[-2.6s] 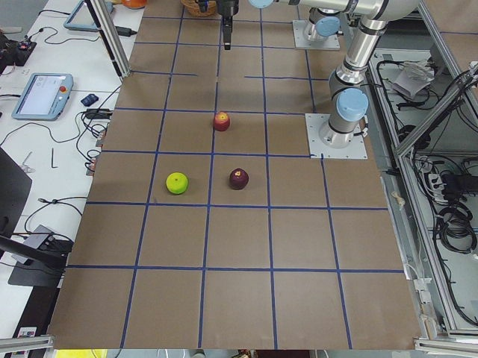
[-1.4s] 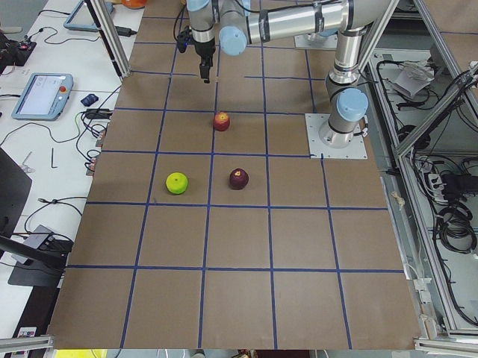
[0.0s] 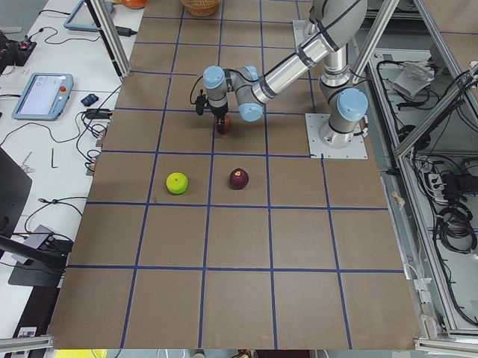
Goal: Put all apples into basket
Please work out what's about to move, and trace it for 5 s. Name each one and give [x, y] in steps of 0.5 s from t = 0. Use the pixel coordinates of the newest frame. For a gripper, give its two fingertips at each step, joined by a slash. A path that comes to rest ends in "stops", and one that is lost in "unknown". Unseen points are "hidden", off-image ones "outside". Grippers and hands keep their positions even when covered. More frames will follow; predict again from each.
red-yellow apple: [223, 124] [221, 120] [225, 89] [232, 78] stops
robot's left gripper: [223, 133]/[223, 117] [223, 129]/[223, 116] [226, 99]/[225, 86] [235, 83]/[234, 72] [235, 84]/[233, 71] [227, 79]/[225, 64] [217, 95]/[220, 81] [216, 121]/[222, 106] [223, 157]/[230, 139] [229, 168]/[236, 150] [231, 174]/[238, 155]
robot's right gripper: outside outside outside outside outside outside outside [212, 27]/[217, 17] [217, 64]/[224, 52] [226, 76]/[231, 64] [228, 84]/[233, 72]

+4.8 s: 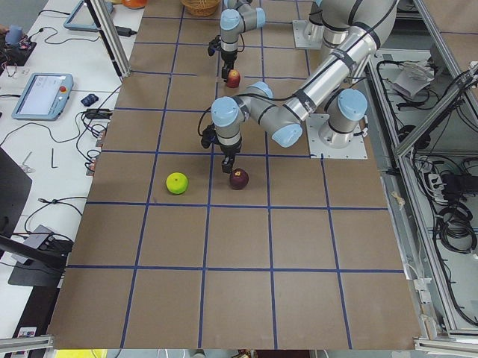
red-yellow apple: [232, 79] [232, 80] [230, 75] [223, 56] [214, 16] hidden hidden hidden hidden hidden hidden
dark red apple: [238, 178] [238, 178] [239, 178] [238, 170] [229, 139] [226, 103] [230, 77] [231, 64] [229, 69] hidden hidden
robot's left gripper: [231, 171]/[237, 153] [232, 179]/[238, 160] [235, 183]/[241, 165] [239, 185]/[243, 169] [230, 158]/[235, 144] [225, 100]/[227, 87] [230, 68]/[231, 56] [234, 70]/[234, 58] [229, 64]/[229, 49] [214, 72]/[217, 58] [191, 113]/[199, 98]
robot's right gripper: [227, 82]/[232, 70] [229, 86]/[234, 74] [230, 86]/[233, 76] [219, 63]/[222, 54] [211, 17]/[213, 9] outside outside outside outside outside outside

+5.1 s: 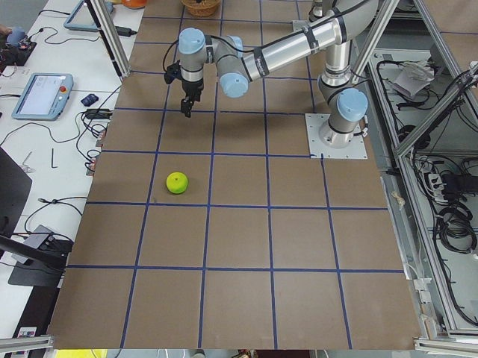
green apple: [177, 183] [177, 183] [176, 182] [177, 175] [179, 163] [182, 151] [195, 123] [210, 91] [226, 59] [231, 57] [227, 64]
robot's left gripper: [188, 117]/[197, 103] [181, 162]/[190, 144] [180, 185]/[187, 167] [169, 191]/[180, 173] [168, 186]/[178, 170] [172, 163]/[181, 149] [202, 112]/[205, 97] [223, 64]/[222, 52] [227, 57]/[225, 46] [229, 64]/[228, 54] [228, 67]/[228, 55]
robot's right gripper: [199, 4]/outside [209, 41]/[212, 29] [221, 64]/[225, 53] [228, 70]/[231, 59] [230, 75]/[233, 65] [229, 75]/[231, 66] [216, 48]/[220, 40] [209, 12]/[212, 5] outside outside outside

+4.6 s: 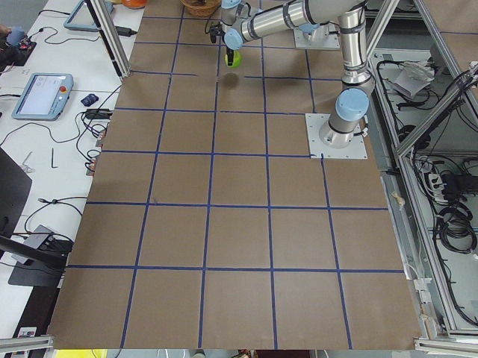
green apple: [232, 59] [225, 66] [225, 73] [225, 76] [223, 74] [222, 73] [219, 72] [217, 72] hidden hidden hidden
robot's left gripper: [230, 66]/[229, 55] [227, 66]/[227, 53] [221, 50]/[221, 37] [214, 44]/[218, 31] [221, 46]/[226, 33] [223, 54]/[226, 40] [227, 62]/[226, 46] [227, 62]/[226, 46] [225, 65]/[224, 49] stops
robot's right gripper: outside outside [205, 8]/outside [209, 32]/[212, 21] [214, 53]/[218, 42] [220, 75]/[224, 64] [225, 83]/[228, 72] [220, 80]/[222, 71] [211, 52]/[216, 44] [211, 14]/[216, 6] outside

